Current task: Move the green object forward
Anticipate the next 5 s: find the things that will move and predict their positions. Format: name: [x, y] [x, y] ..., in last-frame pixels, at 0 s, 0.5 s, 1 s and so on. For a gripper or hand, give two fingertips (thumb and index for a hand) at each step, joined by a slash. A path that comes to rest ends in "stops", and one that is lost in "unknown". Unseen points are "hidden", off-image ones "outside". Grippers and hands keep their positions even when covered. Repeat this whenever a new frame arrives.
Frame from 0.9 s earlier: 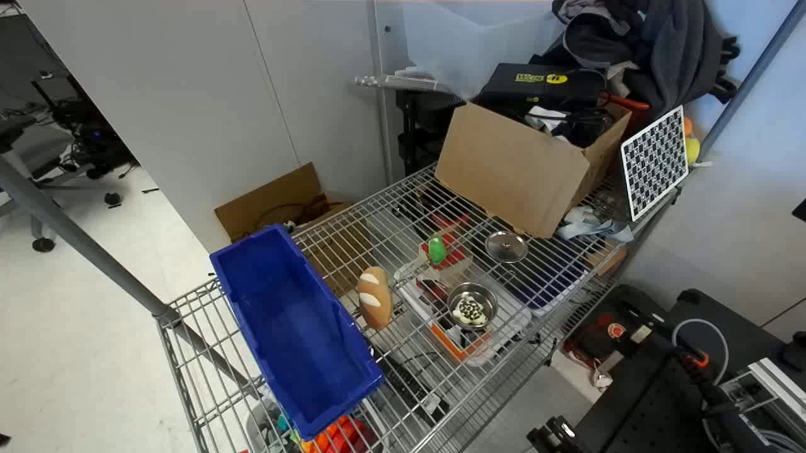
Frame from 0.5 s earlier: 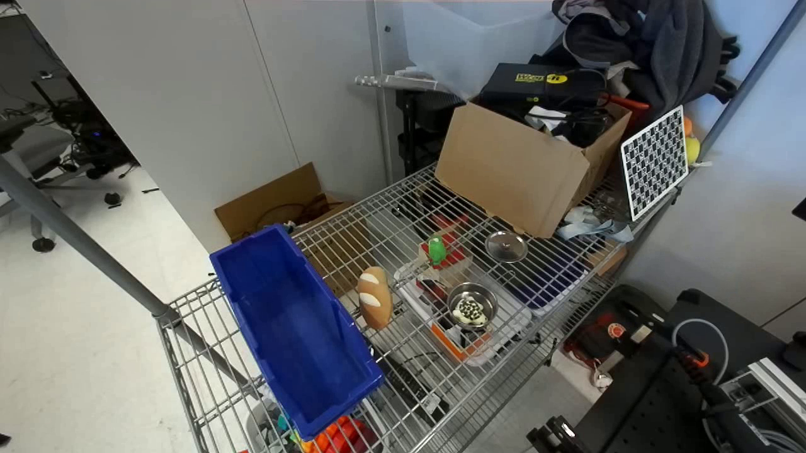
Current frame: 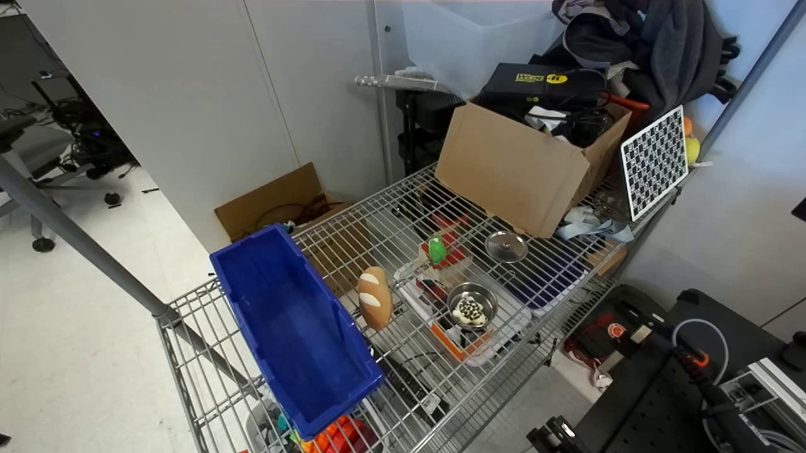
small green toy: [437, 250] [437, 250] [437, 250] [437, 250] [437, 250] [437, 250] [431, 248] [423, 245] [414, 242] [419, 276] [437, 324]
human hand: outside outside outside [793, 255]/[781, 248] [775, 261]/[758, 255] [745, 274]/[729, 267] outside outside outside outside outside
gripper: outside [772, 196]/[710, 220] [618, 203]/[562, 225] [536, 229]/[488, 246] [488, 237]/[447, 249] [459, 237]/[421, 245] [444, 248]/[423, 251] [428, 221]/[422, 222] [415, 227]/[410, 228] [421, 275]/[416, 277] [436, 318]/[432, 322]

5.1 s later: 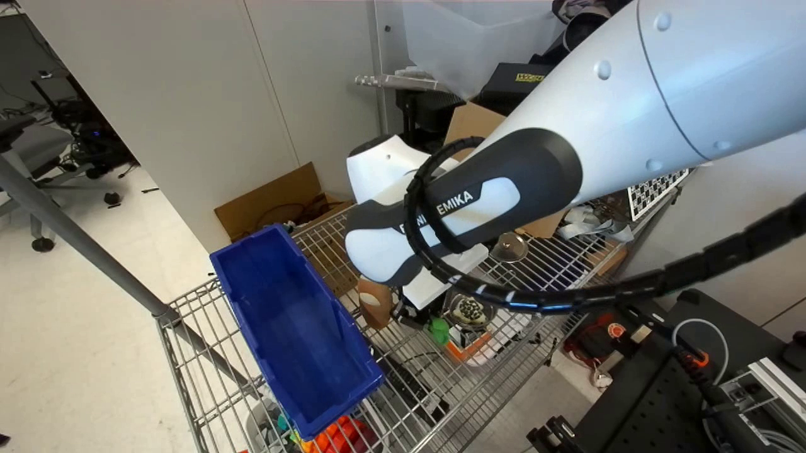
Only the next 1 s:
small green toy: [440, 331] [467, 381] [463, 381]
gripper: [439, 325]/[435, 329] [469, 370]/[460, 382] [507, 368]/[485, 407]

